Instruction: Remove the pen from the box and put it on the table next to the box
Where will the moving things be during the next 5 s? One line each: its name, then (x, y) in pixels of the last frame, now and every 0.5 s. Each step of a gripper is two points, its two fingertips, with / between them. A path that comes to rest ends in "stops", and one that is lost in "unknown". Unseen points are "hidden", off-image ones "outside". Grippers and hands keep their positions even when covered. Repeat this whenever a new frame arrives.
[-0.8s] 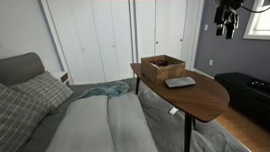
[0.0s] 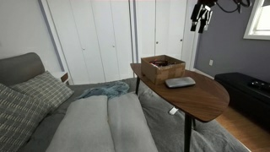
gripper: (200, 33)/(193, 32) (187, 41)/(180, 40) (180, 47)/(173, 46) (168, 59)/(162, 60) (169, 62)/(164, 64) (168, 66)/(165, 67) (164, 62)/(161, 63) (163, 64)/(162, 65) (164, 64)/(162, 65) (163, 66)/(161, 67) (161, 67)/(160, 67)

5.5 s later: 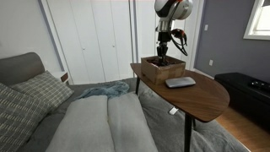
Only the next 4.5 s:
dark green pen: (163, 65) (174, 58) (180, 50) (197, 46) (209, 57) (212, 65) (205, 65) (192, 66) (185, 70) hidden
gripper: (161, 62)/(161, 63) (180, 53)/(179, 53) (187, 42)/(186, 42) (207, 34)/(206, 35) (223, 44)/(221, 45) (211, 58)/(209, 59) (209, 52)/(207, 53) (190, 58)/(189, 59) (180, 59)/(179, 60) (177, 56)/(172, 61)

